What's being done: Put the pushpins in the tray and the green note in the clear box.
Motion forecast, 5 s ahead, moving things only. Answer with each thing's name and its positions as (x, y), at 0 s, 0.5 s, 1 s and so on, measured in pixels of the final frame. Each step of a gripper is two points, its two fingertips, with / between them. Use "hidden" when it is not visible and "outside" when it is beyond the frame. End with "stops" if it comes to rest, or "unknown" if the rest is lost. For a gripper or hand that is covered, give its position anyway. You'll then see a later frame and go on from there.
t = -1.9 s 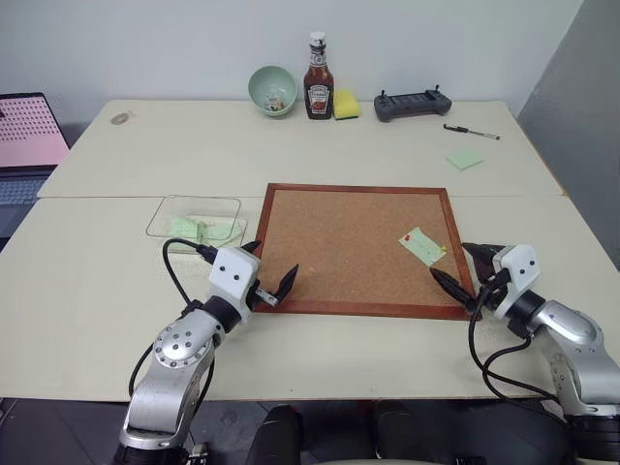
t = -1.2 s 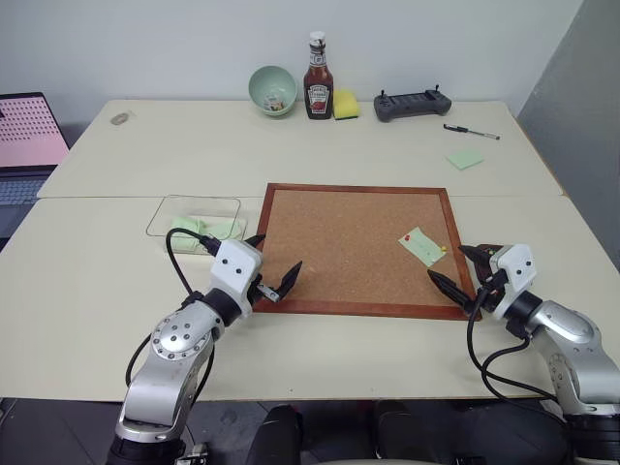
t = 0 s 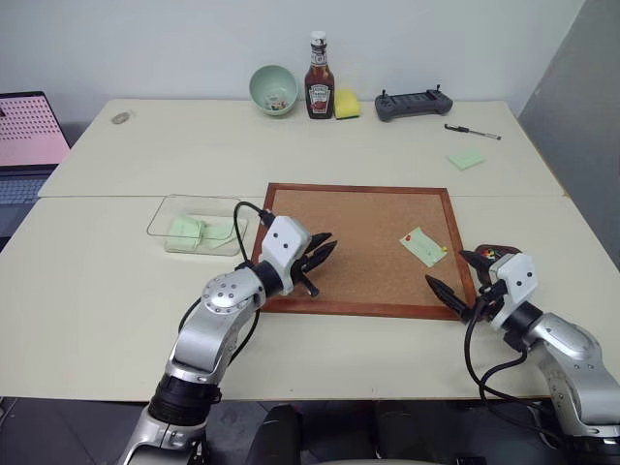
left gripper: (331, 234)/(337, 241) (352, 259)/(353, 262) (355, 260)/(356, 263) stops
right gripper: (459, 252)/(425, 275) (450, 236)/(417, 256) (431, 232)/(407, 247) (418, 233)/(404, 243) (412, 229)/(405, 235) (408, 225)/(406, 229) (474, 238)/(472, 242) (503, 258)/(501, 264) (501, 245)/(487, 263) (476, 236)/(456, 257) (457, 238)/(443, 252)

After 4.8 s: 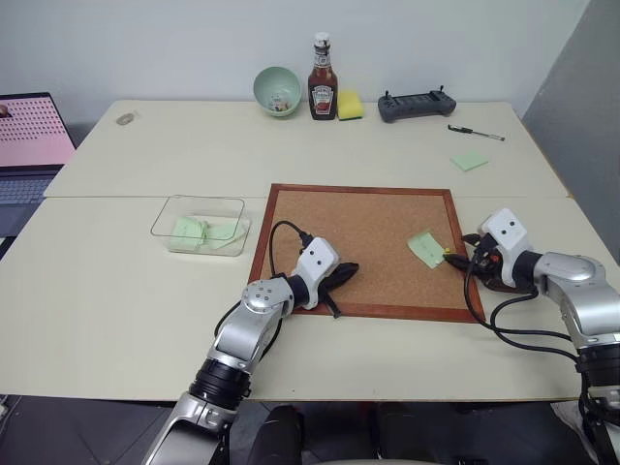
yellow pushpin: (445, 249) (445, 246) (446, 242) (470, 247) (512, 266) (512, 267) (512, 267) hidden hidden hidden hidden
right gripper: (461, 237)/(443, 255) (452, 240)/(443, 249) (446, 240)/(444, 243) (470, 245)/(468, 249) (511, 264)/(509, 269) (514, 257)/(500, 277) (489, 250)/(467, 278) (446, 247)/(428, 269) (440, 252)/(433, 262) (435, 254)/(434, 257) (435, 248)/(433, 251)

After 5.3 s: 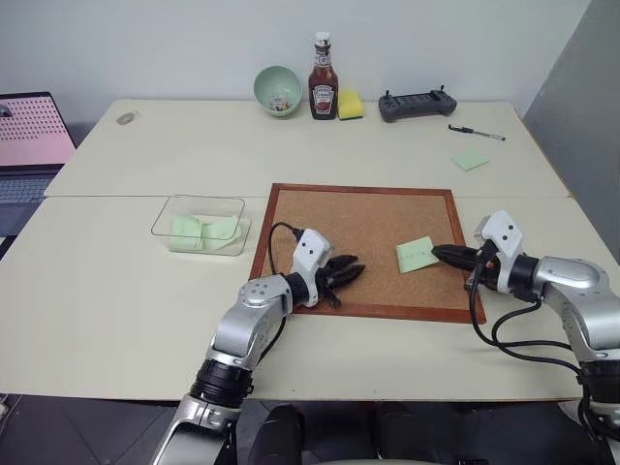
green note: (417, 254) (410, 252) (403, 250) (395, 248) (394, 251) (393, 256) (398, 260) (402, 262) (399, 262) (397, 261) (390, 261)
left gripper: (358, 258)/(365, 265) (364, 243)/(378, 256) (369, 232)/(387, 250) (375, 221)/(397, 243) (376, 228)/(398, 249) (381, 237)/(401, 257) (399, 261)/(406, 264) (403, 258)/(405, 260) (400, 257)/(402, 259) (397, 257)/(399, 258) (391, 256)/(393, 258)
right gripper: (433, 249)/(431, 252) (426, 246)/(424, 248) (418, 242)/(417, 245) (411, 239)/(410, 242) (408, 238)/(406, 241) (404, 235)/(402, 239) (402, 235)/(400, 239) (402, 235)/(400, 239) (405, 228)/(404, 231) (430, 227)/(429, 230) (506, 264)/(504, 268)

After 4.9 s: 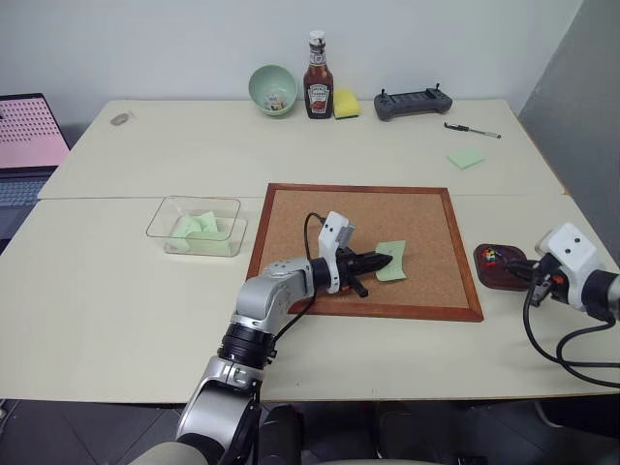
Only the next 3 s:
green note: (390, 261) (389, 261) (382, 244) (309, 230) (236, 215) (206, 214) (205, 221)
left gripper: (391, 256)/(393, 258) (390, 255)/(392, 257) (382, 239)/(385, 241) (309, 226)/(312, 227) (236, 212)/(240, 213) (197, 201)/(219, 205) (187, 192)/(222, 199)
right gripper: (505, 264)/(504, 266) (510, 265)/(507, 275) (493, 235)/(481, 260) (428, 233)/(419, 260) (363, 231)/(357, 260) (338, 228)/(333, 258) (341, 221)/(335, 251)

